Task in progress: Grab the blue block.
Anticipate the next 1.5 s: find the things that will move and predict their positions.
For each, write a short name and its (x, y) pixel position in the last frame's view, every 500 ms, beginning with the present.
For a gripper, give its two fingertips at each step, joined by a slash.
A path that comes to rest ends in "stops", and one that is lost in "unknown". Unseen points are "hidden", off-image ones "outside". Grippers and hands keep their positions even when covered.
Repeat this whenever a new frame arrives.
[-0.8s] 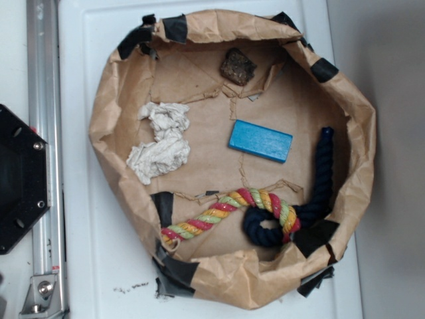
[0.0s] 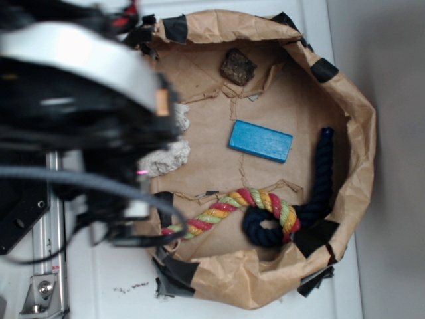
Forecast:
blue block: (260, 141) (260, 141) (260, 142) (244, 145)
robot gripper: (113, 189)/(123, 110) (225, 176)/(237, 104) (253, 161)/(262, 118) (240, 159)/(247, 129)

